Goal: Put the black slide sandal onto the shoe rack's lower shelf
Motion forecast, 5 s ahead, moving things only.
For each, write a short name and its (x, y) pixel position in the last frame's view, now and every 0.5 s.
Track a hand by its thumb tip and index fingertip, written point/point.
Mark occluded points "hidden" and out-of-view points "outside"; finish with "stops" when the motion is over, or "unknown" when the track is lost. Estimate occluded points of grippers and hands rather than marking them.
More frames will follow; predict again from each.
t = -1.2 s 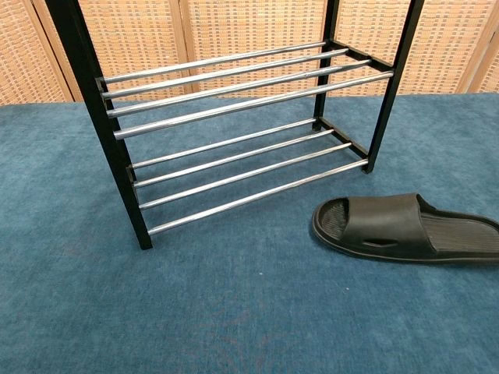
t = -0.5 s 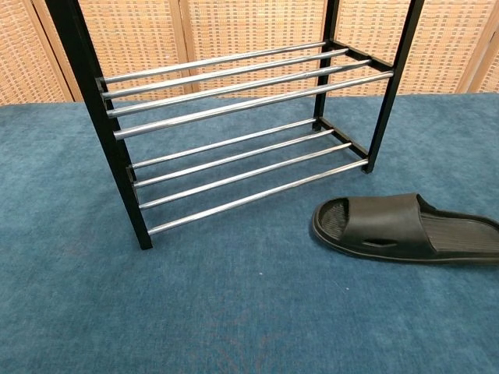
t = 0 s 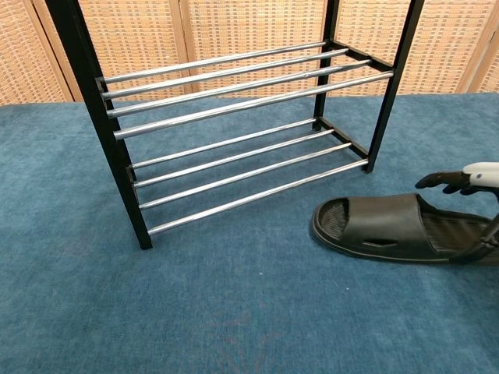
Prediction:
black slide sandal: (410, 231) (410, 231) (410, 231) (407, 228) (403, 210) (399, 184) (342, 162) (324, 157) (310, 148) (298, 137) (285, 131)
five-fingered robot hand: (451, 260)/(416, 185) (447, 270)/(415, 195) (454, 268)/(425, 202) (456, 261)/(433, 204) (446, 242)/(435, 190) (429, 217)/(434, 169) (361, 194)/(384, 153) (333, 187)/(364, 151) (312, 177)/(348, 145) (299, 164)/(336, 134) (283, 157)/(322, 128)

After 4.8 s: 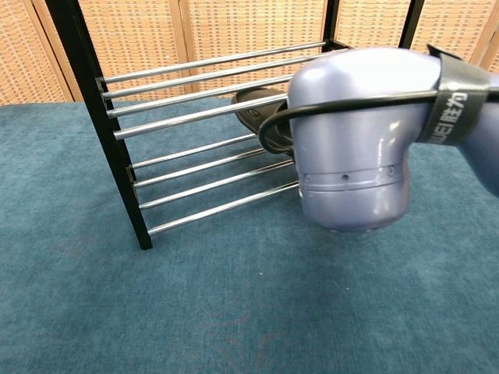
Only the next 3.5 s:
black slide sandal: (290, 130) (278, 132) (272, 156) (271, 162) stops
five-fingered robot hand: (290, 156)/(327, 128) (273, 158)/(313, 129) (274, 167)/(311, 127) (276, 165)/(313, 127) (265, 165)/(309, 128) (291, 176)/(317, 131) (362, 194)/(348, 125) outside

